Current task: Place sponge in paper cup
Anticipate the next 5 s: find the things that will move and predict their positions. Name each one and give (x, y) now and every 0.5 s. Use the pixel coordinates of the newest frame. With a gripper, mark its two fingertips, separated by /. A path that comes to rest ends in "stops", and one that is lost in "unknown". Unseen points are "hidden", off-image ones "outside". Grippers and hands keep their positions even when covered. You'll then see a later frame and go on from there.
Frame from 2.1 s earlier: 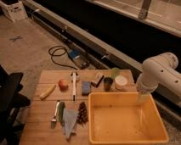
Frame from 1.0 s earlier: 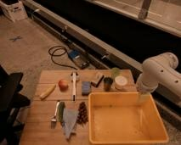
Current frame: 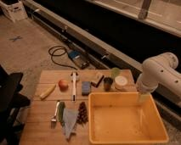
robot's right gripper: (140, 103)/(136, 86) (134, 93)/(130, 77) (117, 82)/(112, 67) (110, 80)/(105, 65) (107, 79)/(102, 65) (93, 81)/(87, 67) (90, 83)/(84, 71) (89, 86)/(84, 74) (89, 85)/(84, 73) (88, 88)/(82, 77) (88, 90)/(82, 80)

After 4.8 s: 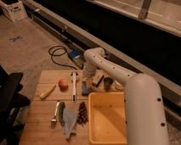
blue sponge: (86, 88) (86, 88) (86, 88) (86, 88) (88, 88) (89, 84) (94, 80) (106, 73) (119, 72) (125, 73) (124, 74)
robot's right gripper: (88, 89)/(82, 78) (88, 91)/(83, 81) (87, 89)/(84, 84) (86, 86)/(86, 86) (87, 84)/(86, 83) (86, 78)/(86, 77) (91, 73)/(91, 72) (104, 66)/(104, 65) (120, 63)/(120, 62) (126, 66)/(127, 65) (125, 68)/(125, 67)

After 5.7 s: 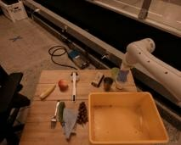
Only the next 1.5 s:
blue sponge: (122, 76) (122, 78) (121, 80) (120, 81)
robot's right gripper: (122, 69)/(122, 68) (120, 70)/(120, 69) (119, 77)/(120, 70) (119, 80)/(121, 67)

